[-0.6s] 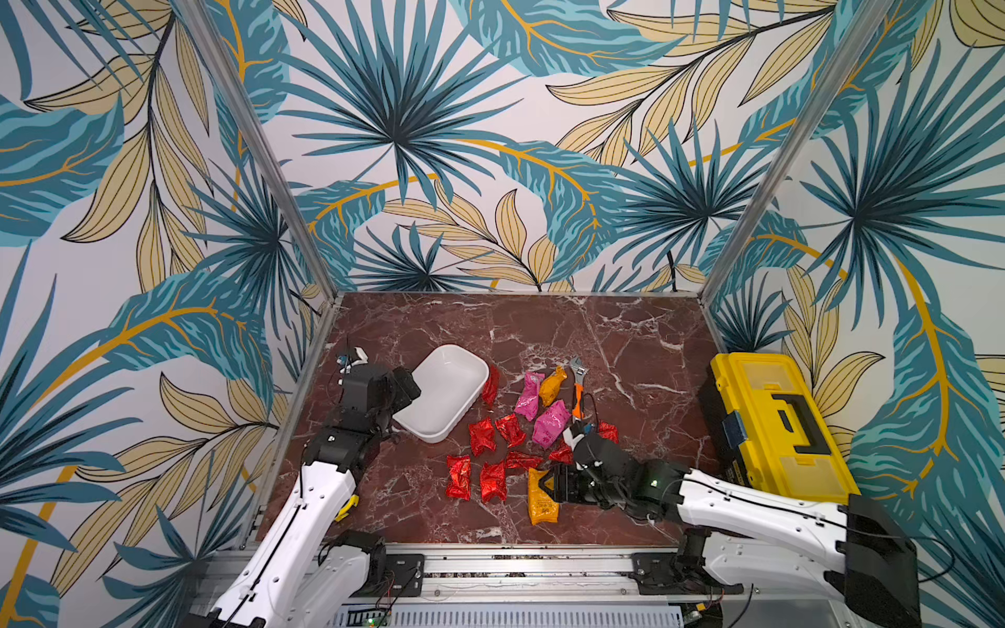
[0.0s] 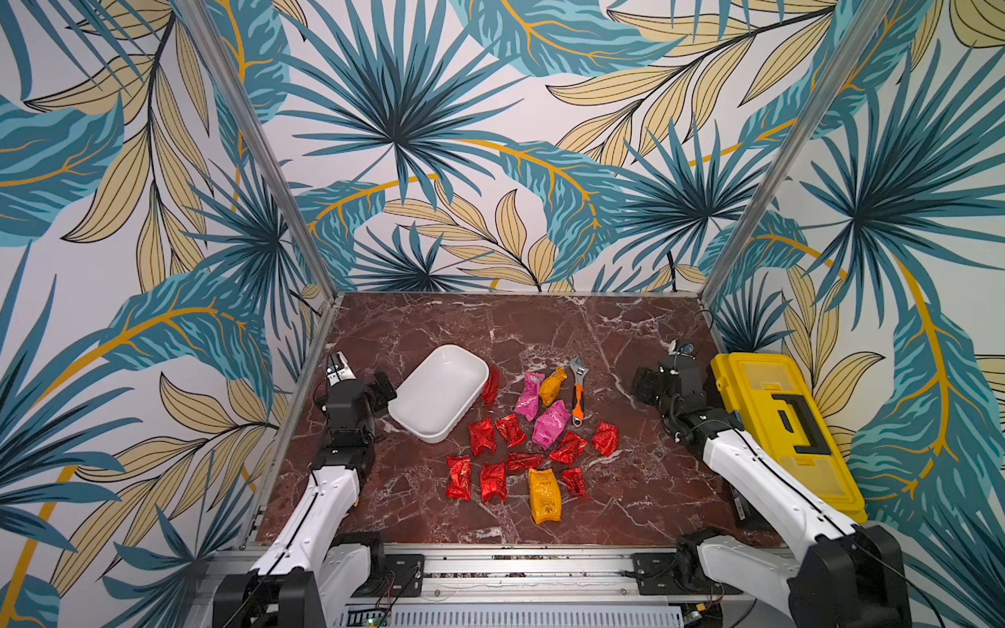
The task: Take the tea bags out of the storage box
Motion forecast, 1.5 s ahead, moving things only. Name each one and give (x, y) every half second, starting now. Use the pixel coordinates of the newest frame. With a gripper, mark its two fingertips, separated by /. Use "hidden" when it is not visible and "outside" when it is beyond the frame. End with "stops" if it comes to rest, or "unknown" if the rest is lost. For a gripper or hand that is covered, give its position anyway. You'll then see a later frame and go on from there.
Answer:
robot's left gripper: (338, 387)/(377, 369) (343, 384)/(382, 371) (364, 375)/(401, 370) (370, 374)/(408, 371)

